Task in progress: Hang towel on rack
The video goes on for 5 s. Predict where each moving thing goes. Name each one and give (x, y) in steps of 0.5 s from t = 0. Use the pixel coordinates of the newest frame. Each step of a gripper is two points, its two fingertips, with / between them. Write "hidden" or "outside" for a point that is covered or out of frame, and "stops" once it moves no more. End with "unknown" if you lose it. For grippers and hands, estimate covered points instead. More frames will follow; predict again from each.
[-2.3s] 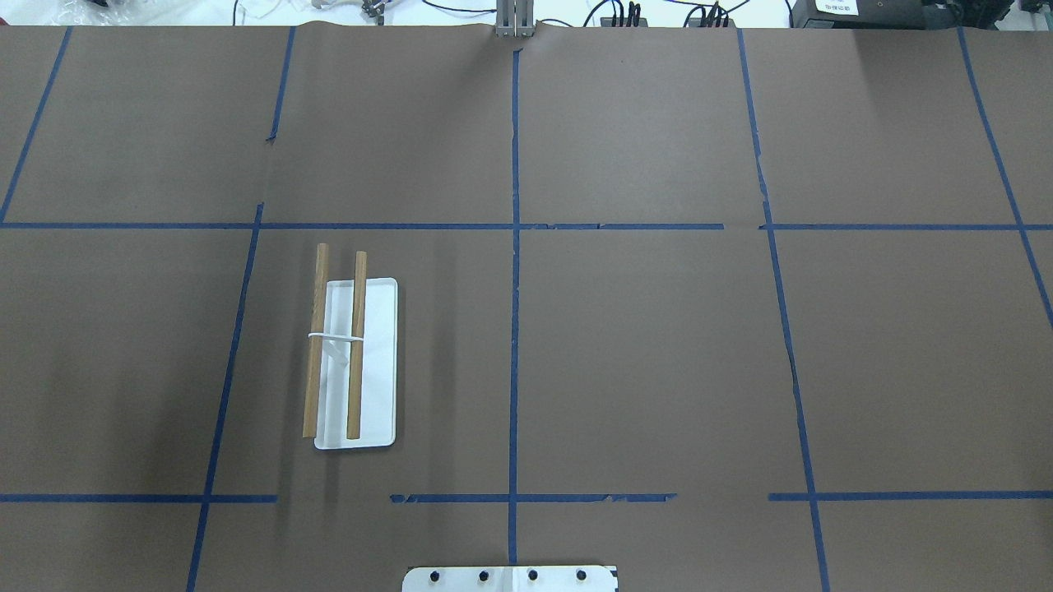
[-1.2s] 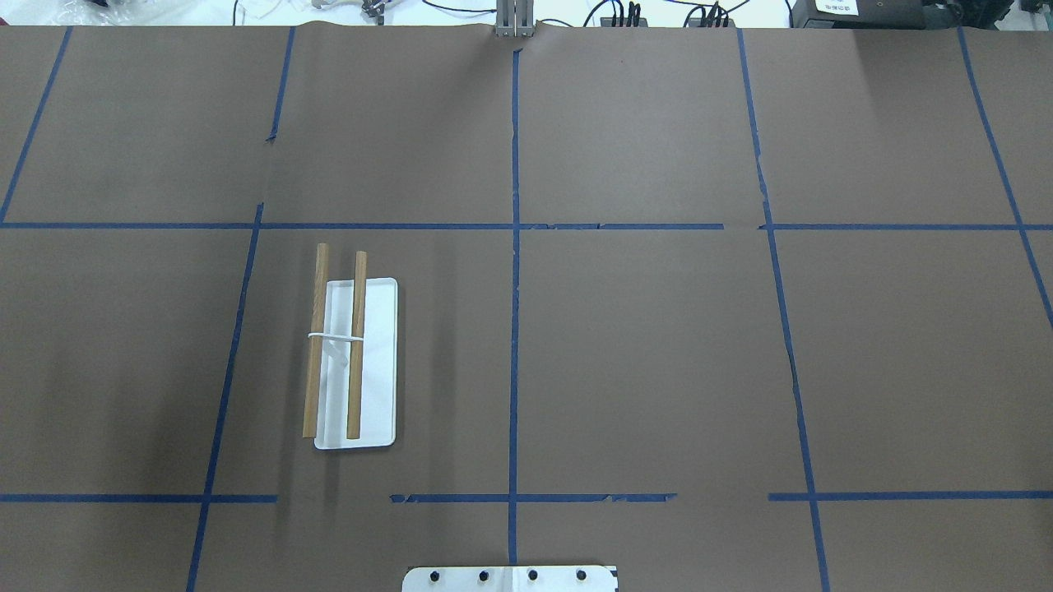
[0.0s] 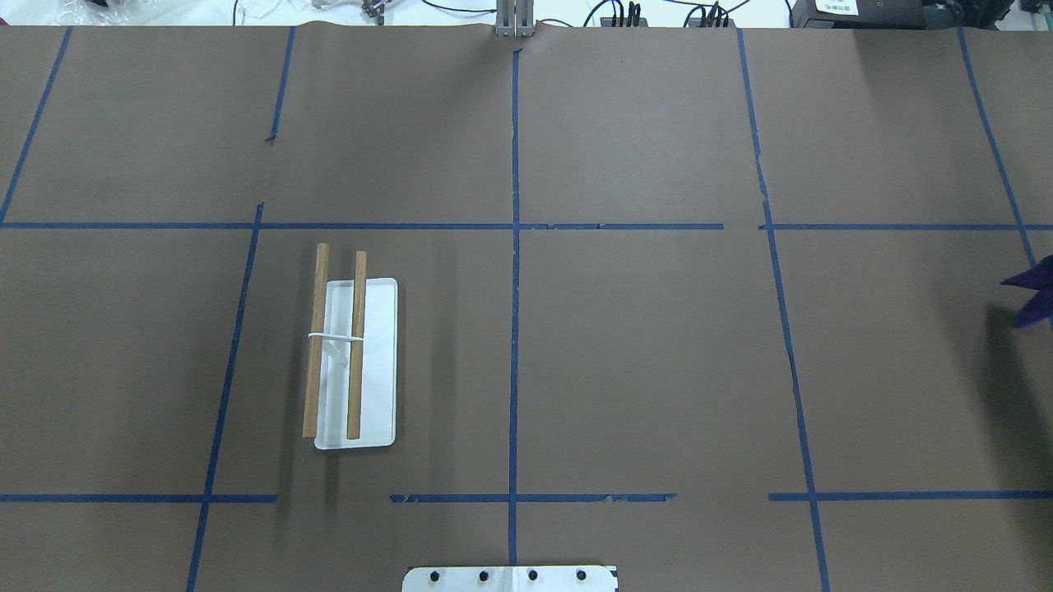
purple towel: (1038, 289) (990, 224) (861, 185) (749, 209) (657, 229) (622, 238) (600, 244) (594, 247) (594, 249) (594, 251) (585, 259)
robot's left gripper: outside outside (42, 56)/(101, 24) (212, 122)/(255, 59) (352, 171)/(388, 94) (454, 210)/(483, 122) (502, 224)/(527, 142) (534, 244)/(558, 166) (549, 242)/(569, 178) (562, 215)/(564, 208) (565, 209)/(565, 208)
robot's right gripper: outside outside (932, 112)/(933, 113) (768, 135)/(770, 136) (662, 163)/(663, 164) (619, 173)/(621, 174) (610, 181)/(611, 182) (605, 184)/(606, 185) (605, 185)/(607, 186) (608, 189)/(609, 190) (612, 196)/(619, 202)

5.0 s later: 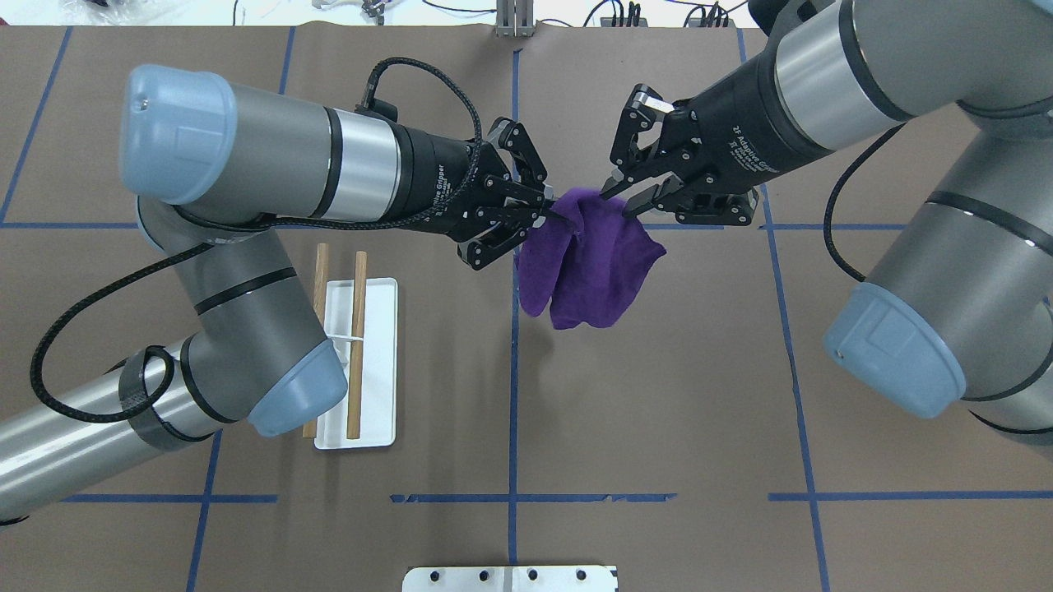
purple towel: (584, 260) (510, 286) (423, 327) (335, 338) (310, 331) (309, 331) (324, 335) (339, 339) (350, 342) stops
robot's left gripper: (563, 210)/(564, 208) (503, 234)/(504, 233) (394, 290)/(395, 289) (252, 301)/(253, 300) (202, 281)/(203, 280) (200, 286)/(202, 285) (168, 303)/(200, 273) (63, 264)/(109, 250) outside outside outside
robot's right gripper: (611, 194)/(624, 205) (640, 153)/(700, 206) (670, 128)/(735, 180) (674, 128)/(739, 178) (678, 130)/(743, 179) (680, 127)/(745, 176) (707, 126)/(770, 174) (824, 142)/(893, 167) (966, 170)/(1039, 169) outside outside

